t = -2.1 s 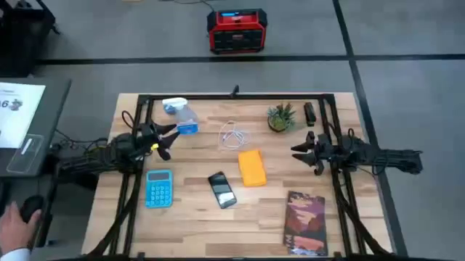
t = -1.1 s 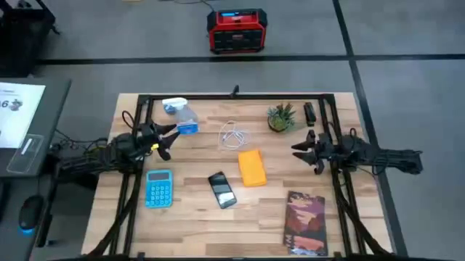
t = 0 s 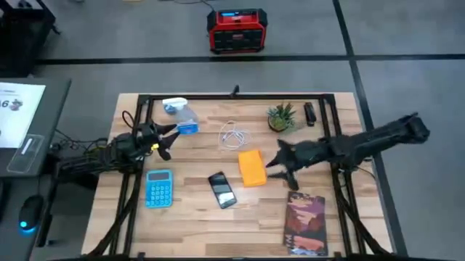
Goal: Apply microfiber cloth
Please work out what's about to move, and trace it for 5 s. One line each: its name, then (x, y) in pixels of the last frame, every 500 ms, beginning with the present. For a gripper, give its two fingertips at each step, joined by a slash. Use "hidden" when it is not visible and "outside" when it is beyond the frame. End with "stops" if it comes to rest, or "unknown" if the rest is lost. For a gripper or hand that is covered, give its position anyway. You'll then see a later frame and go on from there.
orange microfiber cloth: (252, 167) (252, 167) (250, 167) (231, 181) (212, 194) (197, 205) stops
right gripper: (265, 167)/(267, 176) (247, 167)/(247, 179) (246, 167)/(243, 178) (227, 178)/(225, 187) (208, 190)/(208, 197) (193, 191)/(193, 197) (193, 150)/(193, 159) (193, 108)/(193, 122) (189, 93)/(190, 107) (184, 96)/(185, 108) (180, 98)/(181, 109)

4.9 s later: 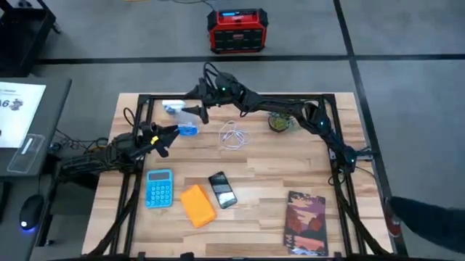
clear spray bottle: (182, 119) (182, 119) (182, 119) (180, 120) (179, 120) (179, 120) (174, 119) stops
right gripper: (180, 98)/(181, 109) (179, 99)/(180, 108) (182, 102)/(179, 109) (178, 104)/(179, 116) (177, 104)/(177, 113) (177, 104)/(175, 111) (177, 104)/(177, 107) (173, 94)/(171, 108) (171, 97)/(170, 109) (172, 100)/(171, 107) (181, 97)/(178, 111)

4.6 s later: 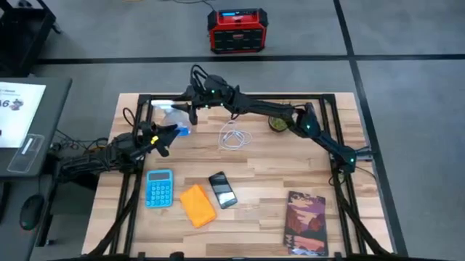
clear spray bottle: (174, 119) (173, 119) (172, 119) (172, 119) (172, 119) (172, 119) (172, 118) (176, 118) (194, 126) (227, 142) (267, 159)
left gripper: (178, 125)/(180, 130) (181, 130)/(182, 135) (183, 138)/(182, 144) (179, 140)/(176, 147) stops
right gripper: (172, 100)/(171, 107) (183, 96)/(180, 112) (180, 108)/(181, 122) (178, 106)/(177, 119) (177, 105)/(174, 118) (177, 108)/(174, 118) (177, 110)/(173, 119) (181, 109)/(177, 118) (200, 118)/(196, 126) (237, 138)/(234, 146) (274, 153)/(270, 164)

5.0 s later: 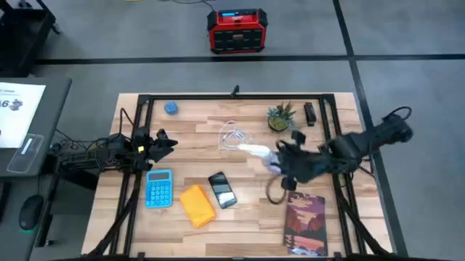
clear spray bottle: (267, 159) (271, 187) (269, 191) (267, 194) (263, 197) stops
left gripper: (179, 142)/(174, 149) (179, 141)/(176, 148) (180, 141)/(177, 147) (180, 140)/(178, 147) (182, 141)/(179, 148) (184, 144)/(182, 151) (186, 147)/(184, 153) (193, 154)/(192, 159) (201, 173)/(201, 178) (206, 189)/(205, 195) (210, 191)/(208, 197)
right gripper: (274, 153)/(270, 164) (275, 181)/(272, 190) (277, 183)/(275, 196) (277, 186)/(276, 202) (272, 192)/(273, 208) (274, 188)/(275, 206) (277, 185)/(278, 204) (271, 159)/(269, 174) (253, 134)/(250, 147) (237, 145)/(237, 159) (232, 156)/(231, 169)

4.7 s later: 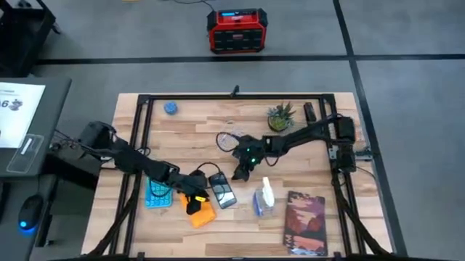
orange microfiber cloth: (198, 206) (202, 203) (205, 201) (209, 198) (211, 194) (213, 190) (218, 188) (233, 194) stops
black smartphone: (222, 190) (225, 187) (228, 184) (230, 180) (235, 172) (239, 164) (244, 159) (245, 162) (238, 165) (236, 171) (235, 171)
left gripper: (209, 193)/(206, 199) (211, 189)/(209, 196) (214, 186)/(211, 192) (215, 183)/(212, 189) (210, 182)/(208, 187) (205, 181)/(203, 184) (204, 181)/(203, 184) (217, 183)/(216, 187) (218, 172)/(217, 177) (226, 164)/(227, 174) (237, 166)/(236, 174)
right gripper: (232, 152)/(232, 167) (232, 158)/(230, 170) (231, 164)/(227, 174) (232, 167)/(226, 176) (237, 163)/(231, 172) (242, 159)/(236, 167) (247, 156)/(241, 165) (248, 160)/(241, 168) (240, 165)/(232, 172) (235, 172)/(228, 178) (237, 171)/(230, 177)

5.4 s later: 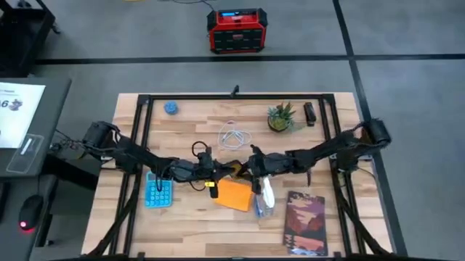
clear spray bottle: (265, 199) (265, 199) (265, 199) (264, 199) (260, 196) (258, 194) (258, 193) (270, 203) (264, 220) (263, 216) (263, 212)
black smartphone: (235, 172) (234, 178) (233, 179) stops
left gripper: (235, 169)/(235, 171) (234, 176)/(233, 178) (234, 177)/(234, 180) stops
right gripper: (241, 166)/(237, 177) (272, 173)/(274, 184) (274, 204)/(277, 215) (271, 204)/(269, 218) (268, 192)/(261, 209) (266, 183)/(258, 198) (264, 184)/(251, 191) (275, 196)/(270, 210) (272, 210)/(280, 223) (266, 203)/(264, 222) (263, 198)/(264, 217)

